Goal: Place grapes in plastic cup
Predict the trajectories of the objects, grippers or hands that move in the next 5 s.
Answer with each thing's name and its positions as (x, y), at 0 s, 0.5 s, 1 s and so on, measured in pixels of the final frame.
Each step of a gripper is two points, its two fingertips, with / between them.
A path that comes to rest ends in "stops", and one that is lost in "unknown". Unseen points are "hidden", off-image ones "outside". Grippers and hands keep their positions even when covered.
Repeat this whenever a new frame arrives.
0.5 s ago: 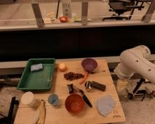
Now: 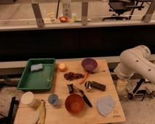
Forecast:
robot's right gripper: (119, 89)/(115, 71) (119, 89)/(115, 71) (119, 89)/(115, 71) (110, 86)/(105, 69) (106, 85)/(99, 68) (100, 82)/(94, 66) (96, 80)/(89, 64) (92, 77)/(85, 62) (88, 75)/(82, 60) (85, 73)/(79, 58) (83, 72)/(77, 58)

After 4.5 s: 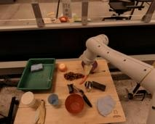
robot's right gripper: (85, 73)/(79, 58) (83, 72)/(77, 58) (81, 72)/(76, 58) (80, 72)/(74, 59) (78, 73)/(73, 60) (77, 75)/(72, 62) (75, 76)/(71, 63) (74, 77)/(70, 65) (73, 78)/(70, 66) (72, 77)/(70, 69) (72, 72)/(71, 71)

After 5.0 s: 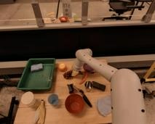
bunch of dark red grapes: (71, 75) (70, 76) (69, 78) (67, 79) (66, 81) (65, 82) (63, 84) (62, 85) (61, 87) (59, 88) (58, 90)
robot's right gripper: (72, 72)/(71, 71) (72, 69)/(72, 68) (72, 66)/(72, 66) (71, 67)/(71, 66) (69, 68)/(68, 67) (66, 71)/(66, 70) (64, 74)/(63, 74) (62, 77)/(61, 76) (61, 79)/(60, 78) (59, 82)/(58, 81) (58, 84)/(57, 83)

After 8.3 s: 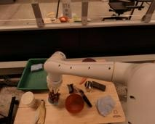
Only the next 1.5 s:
robot's right gripper: (53, 91)/(52, 90) (53, 91)/(52, 91) (52, 91)/(51, 91) (56, 94)/(46, 89)

